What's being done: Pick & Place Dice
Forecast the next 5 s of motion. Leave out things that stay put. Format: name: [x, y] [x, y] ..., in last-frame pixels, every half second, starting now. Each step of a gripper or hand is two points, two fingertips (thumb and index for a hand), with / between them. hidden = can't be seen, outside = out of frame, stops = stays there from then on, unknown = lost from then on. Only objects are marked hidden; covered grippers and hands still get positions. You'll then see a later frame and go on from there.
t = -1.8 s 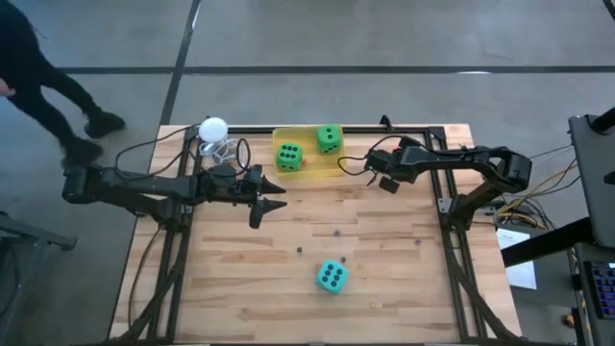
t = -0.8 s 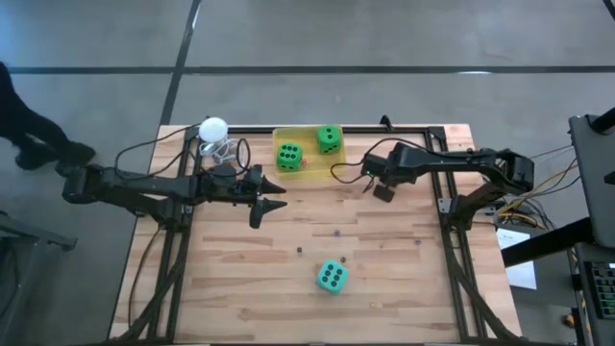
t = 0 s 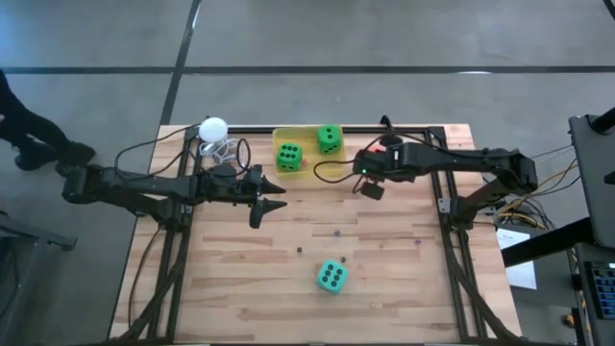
large orange die: [381, 158] [345, 153] [332, 151] [331, 154] [330, 156] hidden hidden hidden hidden [330, 160] [330, 160]
robot's right gripper: [371, 165]/[372, 162] [345, 162]/[345, 159] [333, 157]/[333, 155] [330, 157]/[330, 155] [330, 162]/[329, 161] [328, 166]/[328, 162] [328, 168]/[328, 158] [336, 168]/[339, 157] [375, 203]/[378, 193] [403, 226]/[408, 220] [413, 240]/[419, 234]

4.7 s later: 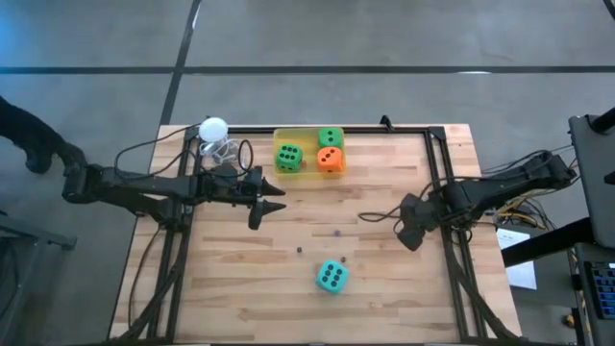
robot's right gripper: [409, 234]/[414, 229] [411, 241]/[418, 236] [414, 245]/[421, 239] [414, 246]/[421, 240] [413, 248]/[418, 243] [415, 246]/[416, 244] [408, 242]/[409, 241] [396, 232]/[397, 231] [378, 211]/[379, 209] [348, 174]/[348, 172] [320, 152]/[320, 151]

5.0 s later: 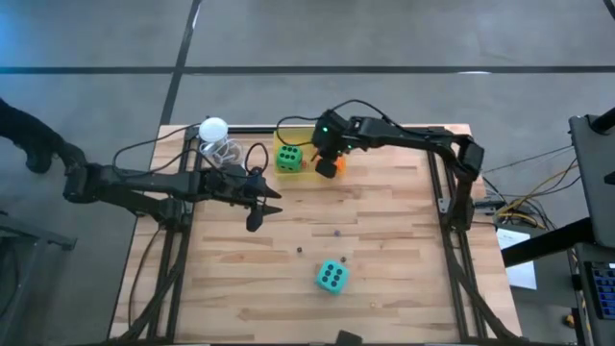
robot's left gripper: [281, 197]/[282, 210] [281, 198]/[282, 210] [281, 198]/[282, 210] [281, 198]/[282, 210] [281, 198]/[282, 210] [281, 198]/[282, 210] [281, 198]/[282, 210] [280, 198]/[281, 211] [280, 198]/[281, 211] [280, 198]/[281, 211] [282, 212]/[282, 225]
robot's right gripper: [320, 152]/[320, 151] [312, 154]/[313, 152] [313, 153]/[314, 151] [314, 153]/[314, 152] [313, 159]/[316, 150] [313, 160]/[315, 150] [312, 159]/[312, 149] [314, 155]/[315, 144] [313, 153]/[314, 144] [310, 148]/[312, 139] [349, 178]/[351, 170]

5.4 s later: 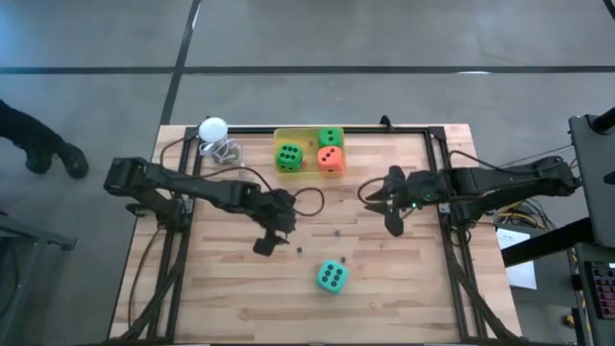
hand on the left: outside outside outside outside outside outside [15, 87]/[22, 87] [38, 78]/[46, 79] [61, 78]/[69, 81] [81, 85]/[89, 89] outside
hand on the right: outside outside outside outside outside outside outside outside outside [57, 116]/[53, 123] [110, 93]/[105, 102]
robot's left gripper: [293, 229]/[288, 242] [298, 239]/[293, 251] [298, 239]/[296, 252] [300, 241]/[299, 253] [302, 242]/[301, 254] [300, 242]/[300, 254] [300, 243]/[300, 253] [300, 248]/[300, 255] [296, 253]/[296, 256] [300, 243]/[300, 246] [304, 177]/[305, 180]

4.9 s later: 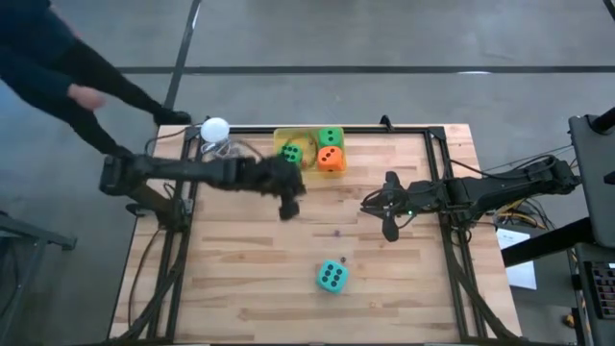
hand on the right: [103, 98]/[99, 107] [132, 79]/[126, 86] [163, 75]/[158, 82] [267, 60]/[263, 66] [323, 37]/[317, 44] [393, 37]/[385, 46] [467, 28]/[458, 34] outside outside outside outside
robot's left gripper: [305, 191]/[306, 194] [305, 154]/[306, 156] [311, 150]/[312, 152] [307, 149]/[309, 152] [307, 149]/[310, 153] [306, 148]/[312, 157] [302, 143]/[311, 154] [304, 145]/[312, 155] [304, 145]/[313, 155] [303, 142]/[312, 151] [298, 143]/[308, 151]

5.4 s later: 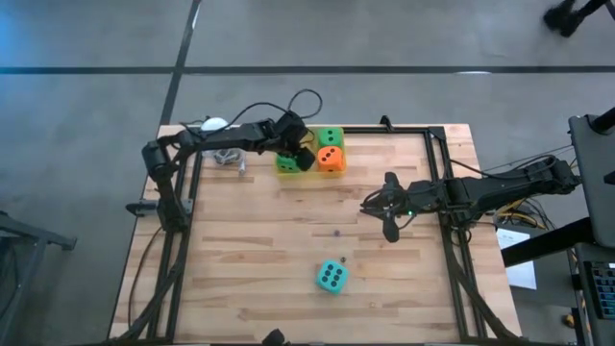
robot's left gripper: [299, 146]/[308, 154] [300, 150]/[307, 159] [306, 185]/[307, 196] [314, 255]/[308, 270] [316, 264]/[310, 280] [295, 236]/[295, 249] [271, 195]/[274, 204] stops
robot's right gripper: [361, 210]/[361, 207] [361, 210]/[361, 207] [361, 210]/[361, 207] [361, 210]/[361, 207] [356, 217]/[356, 214] [356, 252]/[354, 247] [347, 274]/[340, 262] [345, 289]/[337, 276] [346, 291]/[337, 279] [342, 286]/[333, 276] [335, 283]/[330, 275]

